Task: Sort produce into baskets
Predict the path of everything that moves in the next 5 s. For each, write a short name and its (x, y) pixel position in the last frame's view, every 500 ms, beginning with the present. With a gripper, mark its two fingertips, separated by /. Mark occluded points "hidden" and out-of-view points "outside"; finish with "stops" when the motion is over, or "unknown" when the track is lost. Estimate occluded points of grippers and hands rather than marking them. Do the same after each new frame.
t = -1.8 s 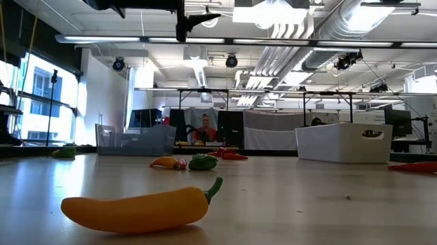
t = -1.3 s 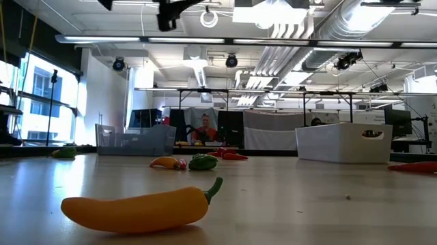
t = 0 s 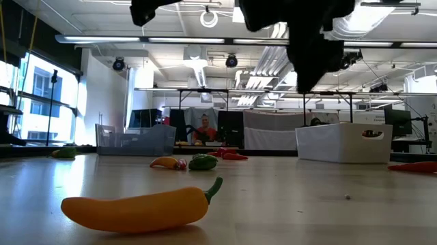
red chili pepper: hidden hidden hidden hidden hidden hidden (435, 178) hidden (407, 116) hidden hidden
robot's right gripper: (304, 52)/(309, 90) outside outside outside (406, 84)/(429, 97) outside outside outside (420, 159)/(428, 160) outside outside

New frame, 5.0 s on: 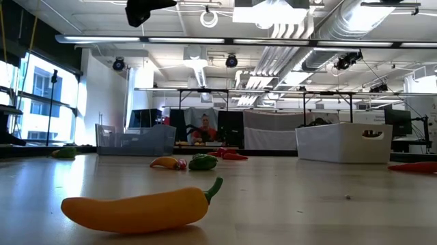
green pepper: (203, 163) (203, 163) (203, 163) (203, 163) (203, 163) (203, 163) (203, 163) (203, 163) (223, 117) (254, 50) hidden
robot's left gripper: (175, 4)/outside (174, 4)/outside (174, 4)/outside (180, 22)/outside (189, 117)/(207, 97) (191, 148)/(212, 142) (202, 152)/(217, 151) (199, 169)/(212, 170) (210, 138)/(211, 137) (296, 3)/(297, 1) outside
robot's right gripper: outside outside outside outside (363, 26)/(385, 40) (360, 31)/(380, 44) (355, 32)/(375, 45) (354, 31)/(374, 44) (355, 29)/(375, 43) outside outside

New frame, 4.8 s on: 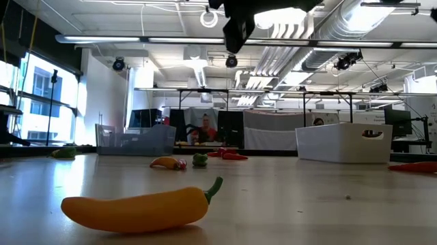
robot's left gripper: outside outside outside outside outside outside outside (333, 91)/(347, 77) (217, 106)/(229, 103) (189, 144)/(209, 141) (196, 168)/(217, 165)
robot's right gripper: outside outside outside (391, 11)/(391, 11) (388, 12)/(389, 12) (387, 12)/(387, 12) (384, 10)/(384, 10) (371, 6)/(371, 6) (364, 2)/(364, 2) (348, 14)/(348, 14) (346, 14)/(346, 14)

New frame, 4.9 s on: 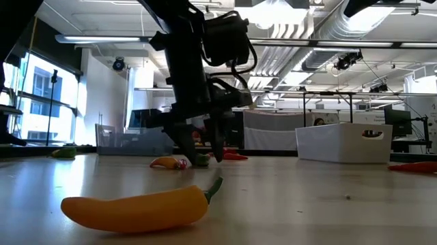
green pepper: (201, 160) (221, 154) hidden hidden hidden hidden hidden hidden hidden hidden hidden
robot's left gripper: (196, 166)/(218, 163) (219, 160)/(221, 159) (380, 29)/(381, 28) outside outside (428, 65)/outside (266, 78)/(282, 66) (202, 6)/outside (196, 14)/outside (192, 21)/outside (172, 11)/outside
robot's right gripper: (346, 15)/(346, 15) (347, 12)/(347, 12) outside outside outside outside outside outside outside outside outside

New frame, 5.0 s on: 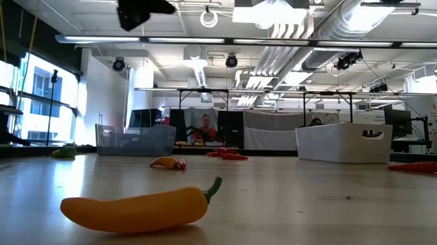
robot's left gripper: (172, 11)/outside outside outside outside outside outside outside outside outside outside (279, 91)/(289, 76)

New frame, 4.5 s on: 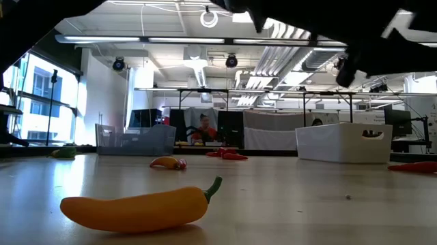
green pepper: (66, 153) (66, 153) (66, 153) (66, 153) (66, 153) (66, 153) (74, 147) (94, 132) (149, 86) (234, 17) hidden
robot's left gripper: outside (279, 91)/(289, 76) (166, 54)/(164, 37) (72, 115)/(72, 115) (62, 128)/(73, 132) (65, 135)/(82, 139) (66, 149)/(80, 155) (70, 155)/(74, 156) (153, 85)/(154, 84) outside outside
robot's right gripper: outside outside outside (303, 34)/(303, 34) (300, 125)/(300, 125) (267, 84)/(267, 84) (251, 59)/(251, 59) (252, 57)/(252, 57) (279, 3)/(279, 3) outside outside

